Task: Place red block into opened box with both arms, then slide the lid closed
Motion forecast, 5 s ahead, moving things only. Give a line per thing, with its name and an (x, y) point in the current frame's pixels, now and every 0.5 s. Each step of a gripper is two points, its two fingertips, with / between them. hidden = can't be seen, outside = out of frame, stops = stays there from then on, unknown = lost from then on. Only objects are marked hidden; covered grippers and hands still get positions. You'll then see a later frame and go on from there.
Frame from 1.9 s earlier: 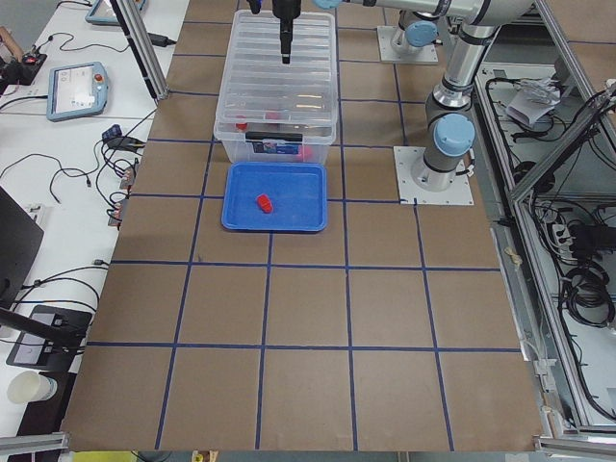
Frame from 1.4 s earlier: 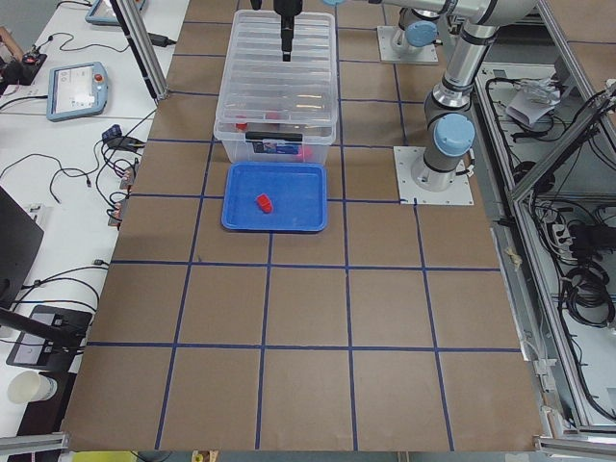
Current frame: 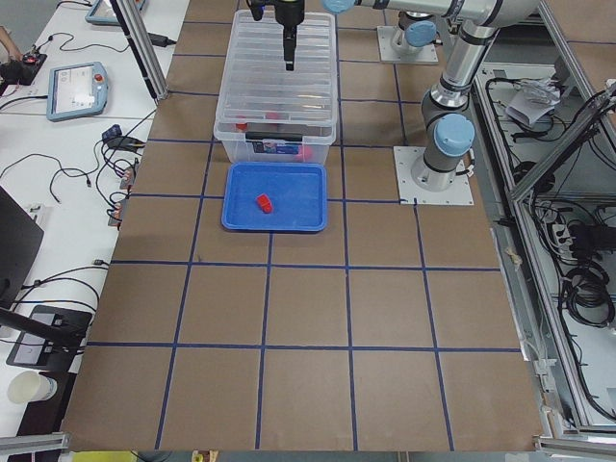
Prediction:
red block: (264, 203) (264, 203) (264, 203) (264, 203) (264, 203) (264, 203) (264, 204) (263, 192) (260, 173) (258, 152) (264, 115)
clear ribbed plastic lid: (279, 65) (279, 65) (279, 65) (279, 65) (280, 58) (281, 51) (282, 45) (282, 42) (283, 39) stops
robot's left gripper: (290, 71)/(291, 53) (284, 93)/(288, 74) (270, 140)/(280, 119) (254, 179)/(270, 159) (251, 203)/(267, 183) (258, 207)/(274, 188) (261, 211)/(275, 195) (262, 207)/(268, 200) (254, 192)/(261, 185) (256, 149)/(262, 141) (266, 107)/(269, 99)
robot's right gripper: (282, 13)/(285, 1) (280, 18)/(282, 5) (280, 20)/(282, 7) (279, 19)/(282, 6) (278, 12)/outside (278, 6)/outside outside outside outside stops

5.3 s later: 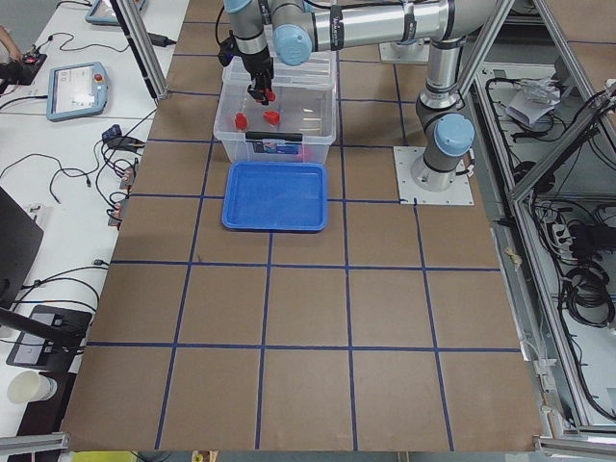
red block: (268, 94) (269, 109) (270, 122) hidden hidden hidden hidden hidden hidden hidden hidden
robot's left gripper: (266, 106)/(268, 99) (268, 122)/(269, 115) (272, 131)/(274, 123) (270, 139)/(272, 132) (269, 140)/(271, 127) (269, 122)/(273, 103) (273, 80)/(277, 61) (275, 65)/(281, 46) (280, 70)/(284, 50) (285, 76)/(289, 57) (292, 75)/(295, 55)

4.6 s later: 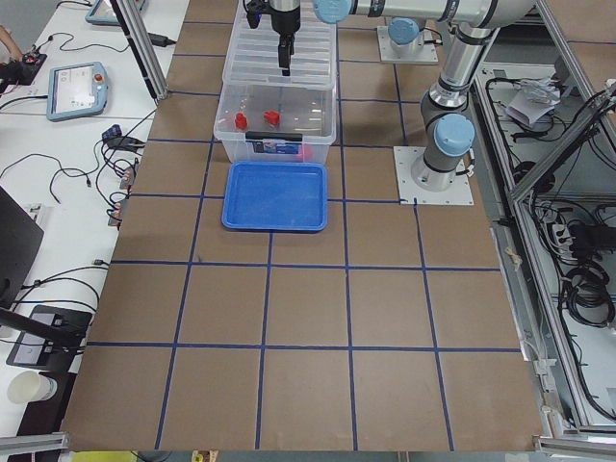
clear ribbed plastic lid: (283, 37) (282, 43) (281, 50) (280, 58) (279, 66) (279, 68) stops
robot's right gripper: outside outside (294, 2)/outside (293, 10)/outside (292, 15)/(297, 1) (292, 16)/(296, 2) outside outside outside outside outside

